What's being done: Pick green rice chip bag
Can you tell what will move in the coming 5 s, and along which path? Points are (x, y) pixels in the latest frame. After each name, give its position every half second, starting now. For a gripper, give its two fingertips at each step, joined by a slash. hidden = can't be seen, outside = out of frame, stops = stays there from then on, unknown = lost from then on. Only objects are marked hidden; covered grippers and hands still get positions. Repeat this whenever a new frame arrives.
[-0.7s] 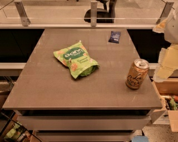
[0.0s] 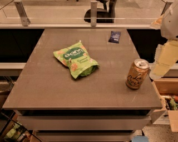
robot gripper: (154, 78)/(151, 26) (140, 72)/(144, 23) (126, 65)/(137, 19) (118, 64)/(132, 19) (110, 62)/(127, 19) (103, 61)/(122, 22) (93, 62)/(115, 28) (83, 62)/(106, 33) (77, 60)/(102, 34) (73, 60)/(99, 36) (71, 64)/(97, 43)

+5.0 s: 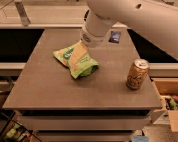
green rice chip bag: (76, 60) (76, 60) (76, 60) (76, 60) (76, 60) (75, 62) (74, 63) (74, 63) (74, 63) (75, 62) (77, 57)
robot gripper: (71, 64)/(97, 43) (68, 68)/(94, 47) (64, 70)/(91, 50) (61, 71)/(88, 52) (60, 73)/(86, 53) (64, 72)/(83, 56) (68, 70)/(79, 59) (68, 70)/(79, 59) (68, 70)/(79, 59) (69, 68)/(80, 57) (73, 64)/(83, 54)

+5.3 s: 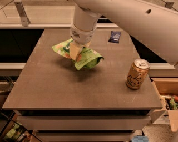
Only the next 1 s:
green rice chip bag: (78, 53) (81, 46) (82, 37)
robot gripper: (74, 60)/(84, 49) (77, 53)/(86, 42) (79, 45)/(88, 34)

